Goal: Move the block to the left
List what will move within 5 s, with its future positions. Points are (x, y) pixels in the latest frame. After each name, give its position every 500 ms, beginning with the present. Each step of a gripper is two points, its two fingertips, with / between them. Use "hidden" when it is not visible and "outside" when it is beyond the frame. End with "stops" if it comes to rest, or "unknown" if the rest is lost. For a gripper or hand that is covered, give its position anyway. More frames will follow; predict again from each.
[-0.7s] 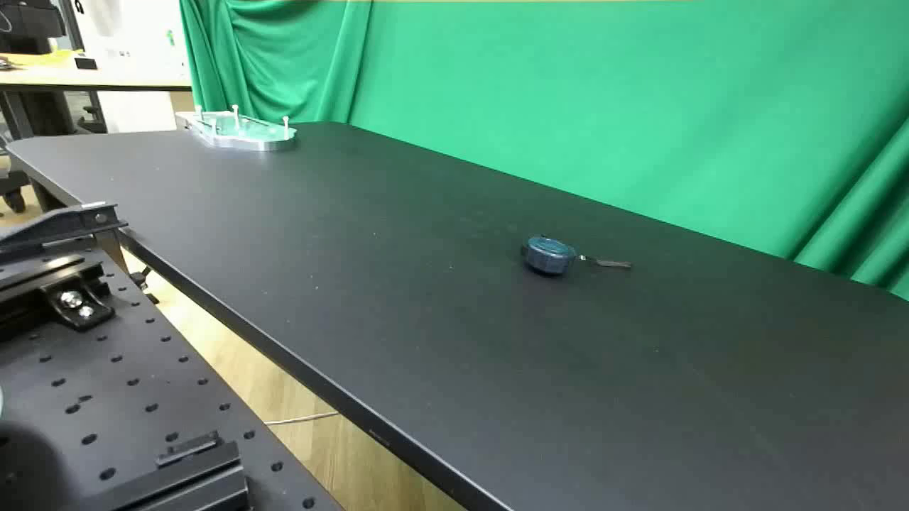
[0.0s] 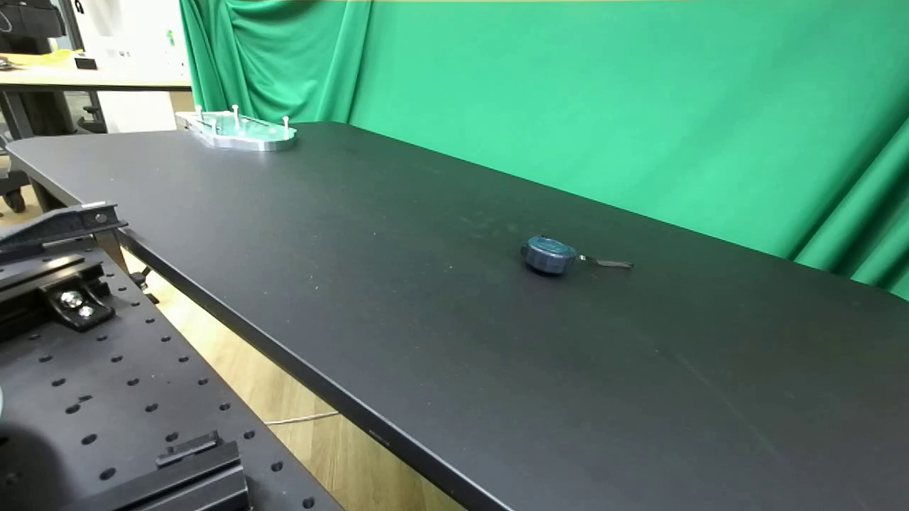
black two-finger gripper: outside outside (581, 67)/(685, 53) (569, 108)/(659, 101) (552, 141)/(633, 144) (535, 168)/(609, 181) (517, 194)/(585, 219) (521, 213)/(587, 240) (524, 233)/(588, 260) (525, 247)/(580, 264) (518, 232)/(569, 246)

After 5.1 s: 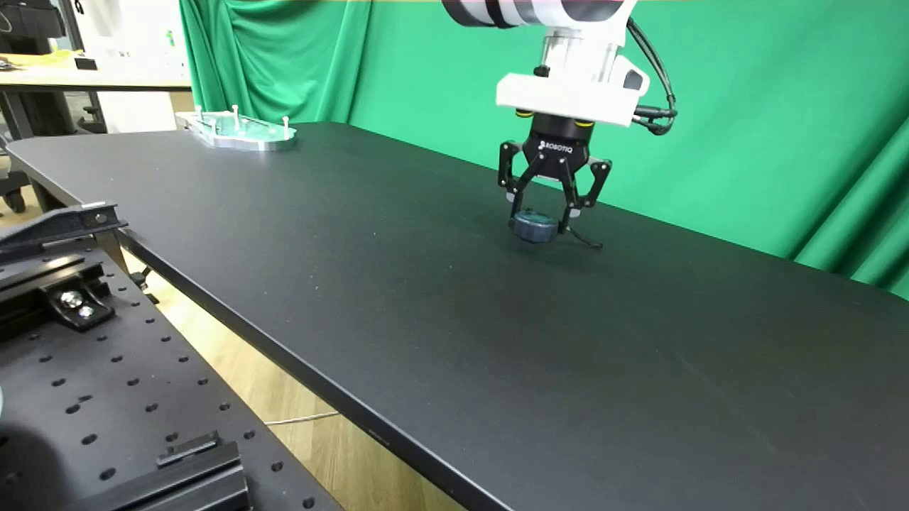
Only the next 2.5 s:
blue tape measure with strap: (535, 226) (485, 199) (449, 200) (446, 202) stops
black two-finger gripper: (511, 220)/(561, 231) (464, 194)/(507, 203) (429, 194)/(472, 203) (425, 185)/(473, 193) (421, 175)/(474, 184) (418, 166)/(474, 175)

